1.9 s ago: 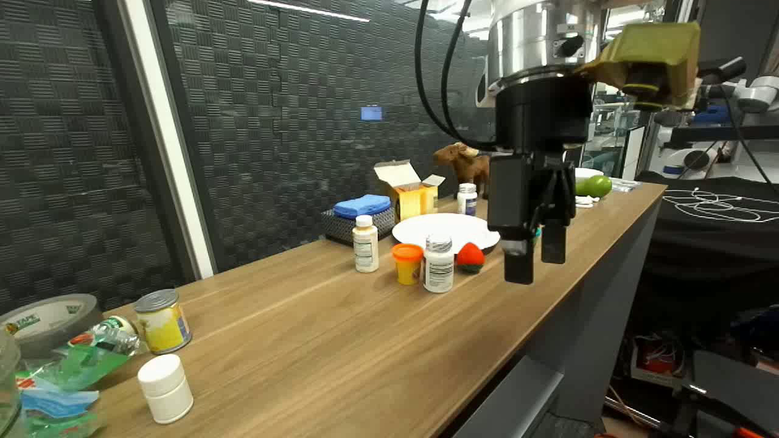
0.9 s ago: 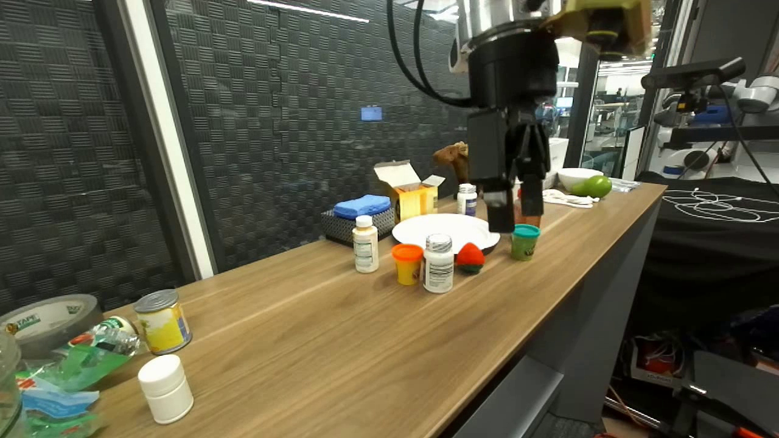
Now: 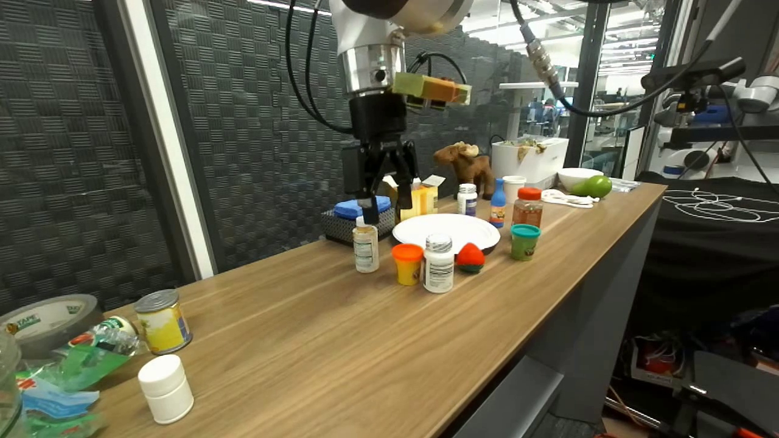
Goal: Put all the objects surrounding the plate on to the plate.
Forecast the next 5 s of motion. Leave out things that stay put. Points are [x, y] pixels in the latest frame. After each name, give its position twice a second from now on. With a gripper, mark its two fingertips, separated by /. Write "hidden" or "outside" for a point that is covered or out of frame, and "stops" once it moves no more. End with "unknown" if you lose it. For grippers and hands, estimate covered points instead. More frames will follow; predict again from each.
cream pill bottle with white cap: [365, 245] [365, 245] [365, 245] [363, 245] [375, 195] [415, 186] [417, 202] [417, 214] stops
gripper: [405, 209]/[374, 224] [384, 210]/[353, 225] [372, 219]/[351, 229] [366, 223]/[356, 228] [380, 175]/[368, 178] [421, 165]/[409, 168] [429, 186]/[418, 188] [423, 200]/[411, 201] [426, 200]/[397, 205] [415, 202]/[379, 211] [412, 213]/[386, 235]

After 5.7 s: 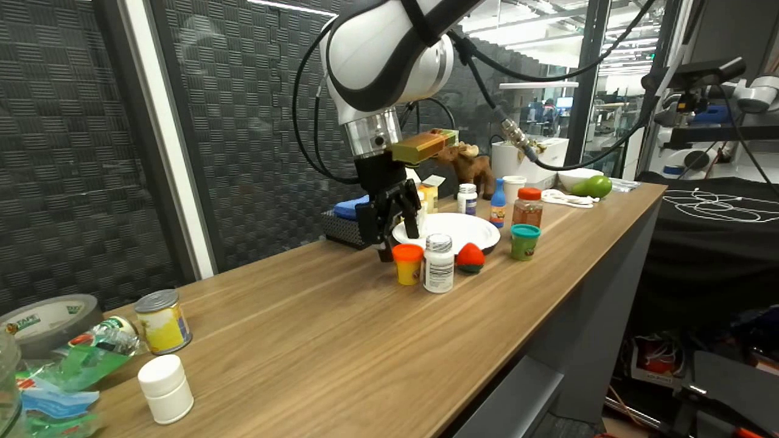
yellow tub with orange lid: [408, 264] [408, 263] [409, 253] [413, 233] [423, 220] [428, 224] [425, 231] stops
gripper: [413, 238]/[389, 260] [415, 247]/[394, 270] [412, 251]/[400, 263] [409, 225]/[397, 235] [430, 216]/[416, 225] [435, 223]/[420, 232] [429, 228]/[413, 237] [429, 206]/[395, 223] [434, 204]/[387, 223] [450, 219]/[402, 234] [450, 223]/[405, 232]

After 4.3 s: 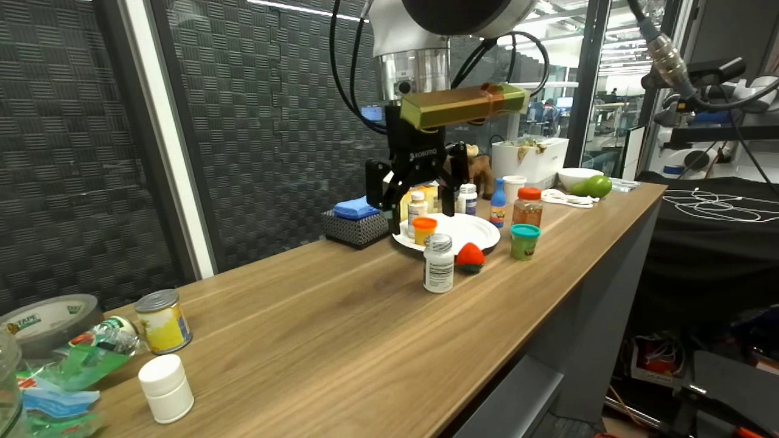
white pill bottle with grey cap: [438, 264] [438, 264] [438, 264] [438, 264] [443, 257] [448, 198] [464, 161] [457, 176] [453, 201] [444, 199] [439, 205]
gripper: [446, 215]/[397, 232] [451, 219]/[406, 230] [450, 235]/[404, 242] [456, 250]/[423, 259] [455, 245]/[433, 254] [452, 188]/[428, 196] [478, 151]/[455, 155] [471, 170]/[450, 169] [465, 195]/[445, 195] [454, 192]/[435, 193] [450, 198]/[431, 200]

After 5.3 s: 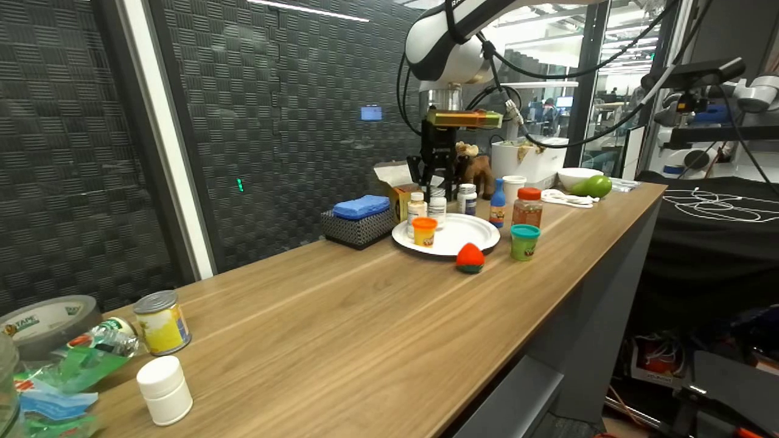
white bottle with purple label: [467, 202] [467, 202] [467, 202] [467, 202] [467, 202] [467, 202] [465, 199] [459, 193] [448, 178] [450, 187] [461, 200]
gripper: [448, 202]/[429, 203] [451, 188]/[417, 190] [464, 165]/[429, 168] [483, 164]/[449, 169] [491, 177]/[458, 182] [490, 185]/[458, 189] [475, 195]/[453, 198] [471, 186]/[454, 188] [457, 169]/[439, 171] [461, 175]/[441, 177] [475, 194]/[456, 197]

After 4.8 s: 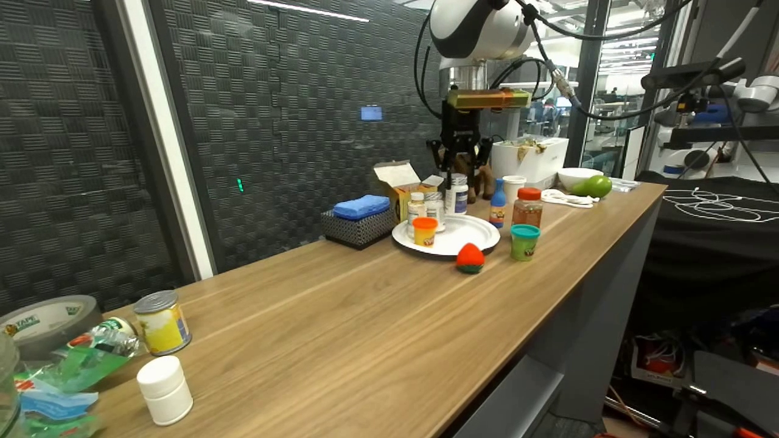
white bottle with purple label: [456, 195] [467, 208] [461, 214] stops
gripper: [470, 188]/[450, 190] [480, 201]/[461, 203] [474, 206]/[454, 207] [483, 197]/[449, 203] [471, 155]/[432, 161] [485, 175]/[440, 179] [506, 205]/[457, 204] [507, 204]/[458, 203] [512, 205]/[462, 204] [536, 205]/[488, 202] [549, 223]/[503, 225]

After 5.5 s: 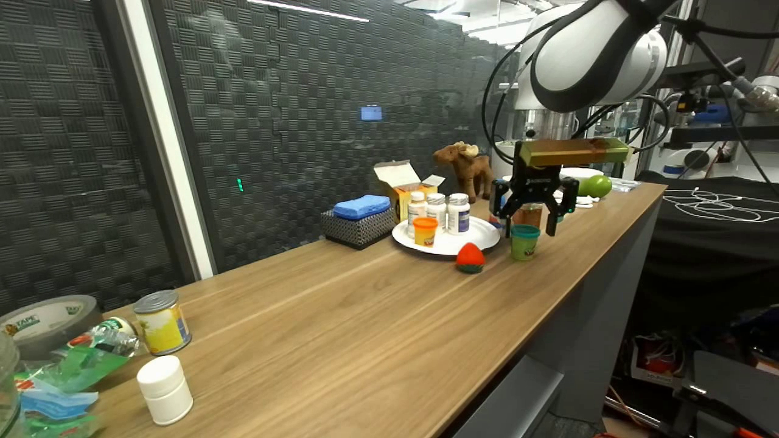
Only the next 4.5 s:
green tub with teal lid: [525, 242] [524, 241] [509, 219] [480, 210] [466, 219] [469, 220] [475, 223] stops
gripper: [548, 235]/[507, 237] [536, 236]/[510, 236] [522, 213]/[496, 211] [491, 207]/[466, 205] [476, 214]/[453, 215] [479, 215]/[457, 217] [488, 216]/[462, 219] [497, 181]/[457, 182] [533, 166]/[491, 162] [533, 188]/[492, 187]

